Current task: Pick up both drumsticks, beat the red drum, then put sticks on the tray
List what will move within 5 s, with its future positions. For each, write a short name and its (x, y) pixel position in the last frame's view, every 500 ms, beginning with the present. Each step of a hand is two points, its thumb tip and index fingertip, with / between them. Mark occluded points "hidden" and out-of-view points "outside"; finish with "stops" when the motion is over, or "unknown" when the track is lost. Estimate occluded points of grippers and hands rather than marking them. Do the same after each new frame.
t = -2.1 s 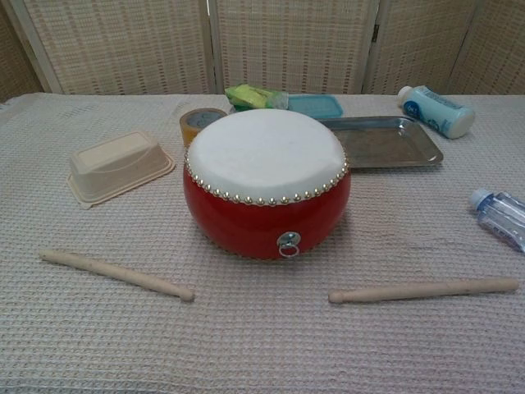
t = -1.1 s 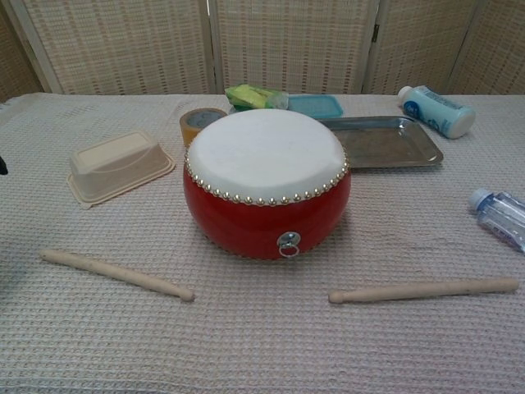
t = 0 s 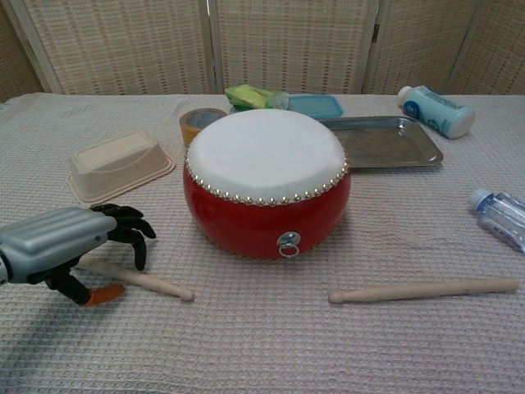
wooden drumstick: (116, 274) (117, 271) (109, 242) (74, 197) (55, 183) (36, 195) (28, 207) (26, 205) (22, 208) (13, 214) (21, 214)
left hand: (122, 289)/(140, 268) (138, 283)/(147, 268) (128, 243)/(133, 228) (80, 178)/(83, 169) (51, 157)/(59, 153) (54, 166)/(54, 162) (66, 185)/(53, 179) (70, 192)/(55, 184) (80, 212)/(56, 206) (98, 244)/(70, 238) (112, 263)/(82, 256)

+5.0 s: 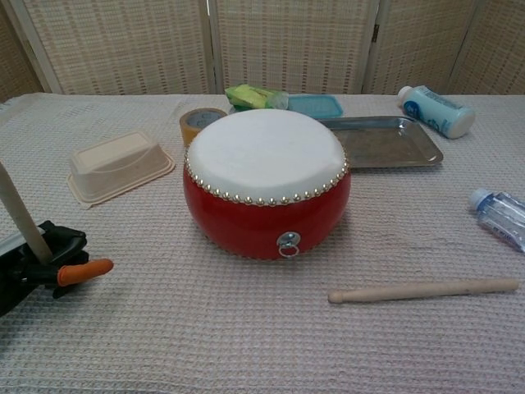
wooden drumstick: (21, 214) (51, 210) (10, 185) (0, 166) (0, 175) (0, 176) (0, 175) (0, 177) (0, 182) (0, 188) (0, 188)
wooden drumstick: (424, 290) (424, 290) (424, 290) (424, 290) (424, 290) (415, 266) (413, 228) (445, 189) (438, 196) stops
left hand: (112, 263)/(82, 256) (89, 235)/(62, 238) (36, 206)/(21, 208) (3, 196)/(0, 197) (0, 205)/(0, 206) (0, 206)/(0, 206) (0, 206)/(0, 206) (0, 208)/(0, 208) (0, 213)/(0, 212) (0, 220)/(0, 218) (0, 221)/(0, 218)
right hand: outside outside outside (459, 282)/(436, 253) (406, 302)/(389, 280) (395, 278)/(386, 255) (400, 232)/(399, 210) (442, 184)/(431, 172) (441, 207)/(407, 185) (433, 244)/(434, 223) (407, 267)/(444, 245)

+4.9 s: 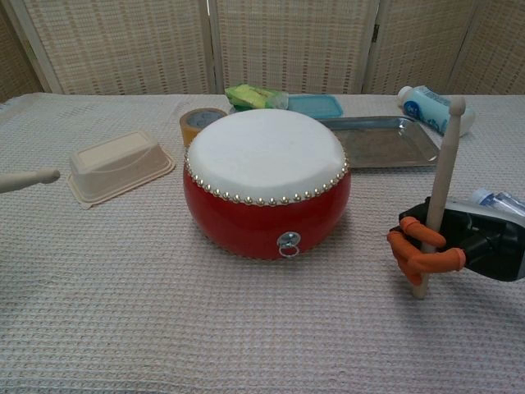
wooden drumstick: (0, 188) (0, 188) (0, 189) (0, 186) (20, 156) (76, 115) (135, 107) (167, 116) (175, 120) (174, 131) (168, 125)
wooden drumstick: (439, 197) (427, 199) (418, 206) (437, 215) (476, 148) (451, 68) (380, 81) (364, 96) (368, 101) (360, 75) (352, 94)
left hand: (0, 221)/(0, 218) (0, 222)/(0, 218) (1, 223)/(0, 220) (3, 217)/(0, 214) (30, 184)/(14, 177) (83, 144)/(58, 129) (127, 130)/(108, 119) (150, 128)/(138, 124) (157, 131)/(146, 127) (156, 141)/(145, 137) (151, 136)/(140, 132)
right hand: (410, 263)/(444, 243) (395, 285)/(444, 255) (382, 265)/(442, 249) (393, 245)/(457, 237) (437, 175)/(497, 160) (433, 99)/(477, 76) (377, 105)/(404, 85) (364, 118)/(386, 98) (367, 123)/(388, 104) (358, 100)/(381, 79) (353, 116)/(375, 98)

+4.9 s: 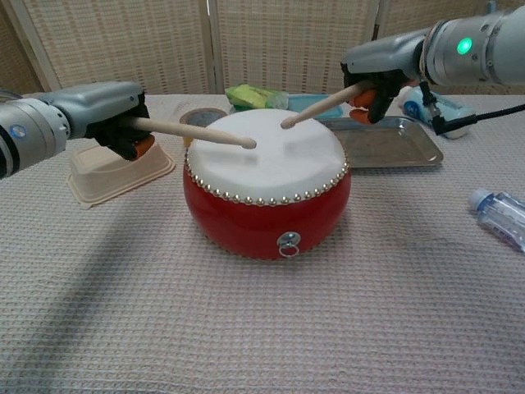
wooden drumstick: (170, 128) (163, 113) (161, 113) (167, 132) (167, 131) (161, 111) (159, 101) (166, 117) (170, 127) (170, 137) (154, 99)
wooden drumstick: (350, 92) (359, 104) (363, 101) (356, 80) (345, 81) (343, 101) (351, 110) (352, 92) (348, 80) (348, 77) (349, 106)
left hand: (153, 139)/(142, 135) (146, 125)/(134, 122) (144, 124)/(133, 121) (150, 142)/(139, 139) (149, 139)/(138, 136) (144, 121)/(133, 118) (141, 111)/(130, 108) (147, 127)/(136, 124) (151, 136)/(140, 133) (150, 146)/(139, 143) (135, 110)/(124, 108)
right hand: (351, 114)/(374, 95) (359, 124)/(379, 107) (362, 122)/(382, 105) (356, 102)/(379, 84) (345, 102)/(368, 85) (344, 122)/(365, 105) (352, 130)/(371, 113) (354, 111)/(375, 95) (349, 101)/(373, 84) (349, 96)/(374, 80) (349, 124)/(370, 110)

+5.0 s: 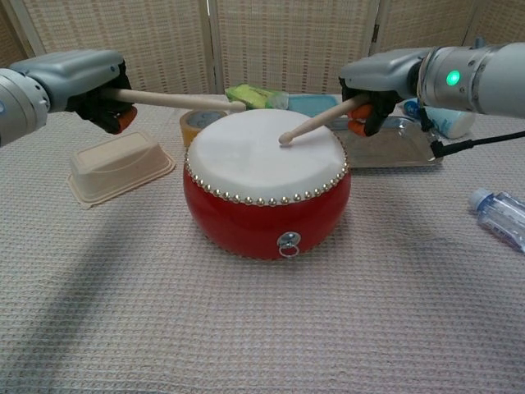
wooden drumstick: (154, 99) (164, 116) (170, 142) (126, 71) (104, 70) (81, 67) (64, 64) (72, 60) (99, 57) (139, 61) (171, 68)
wooden drumstick: (349, 106) (361, 103) (349, 71) (350, 109) (410, 71) (396, 106) (383, 141) (380, 151) stops
left hand: (135, 110)/(124, 108) (144, 125)/(133, 123) (151, 154)/(140, 150) (110, 87)/(96, 85) (94, 89)/(80, 86) (75, 88)/(59, 85) (62, 87)/(46, 83) (69, 81)/(52, 78) (88, 76)/(72, 73) (117, 77)/(102, 73) (141, 81)/(127, 77)
right hand: (349, 124)/(370, 110) (362, 123)/(382, 107) (348, 94)/(373, 76) (349, 129)/(370, 113) (404, 94)/(427, 80) (393, 120)/(396, 106) (386, 136)/(374, 118) (374, 121)/(357, 97) (374, 67)/(349, 40) (333, 54)/(311, 22) (272, 76)/(258, 39)

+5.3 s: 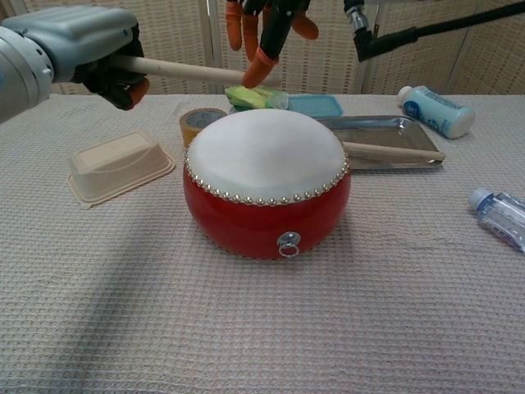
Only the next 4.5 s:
wooden drumstick: (179, 71) (191, 69) (199, 74) (203, 77) (206, 79) (210, 77) (211, 76) (212, 77) (213, 80) (221, 78)
left hand: (147, 83)/(134, 79) (157, 80)/(144, 77) (162, 83)/(150, 80) (166, 84)/(154, 81) (169, 85)/(157, 82) (172, 84)/(160, 80) (172, 83)/(161, 80) (174, 87)/(159, 81) (176, 96)/(156, 89) (169, 96)/(152, 91)
right hand: (246, 85)/(235, 49) (231, 98)/(226, 64) (216, 106)/(212, 70) (208, 106)/(207, 73) (203, 104)/(206, 73) (203, 104)/(207, 71) (204, 104)/(208, 71) (207, 105)/(209, 71) (210, 108)/(212, 74) (222, 106)/(224, 73)

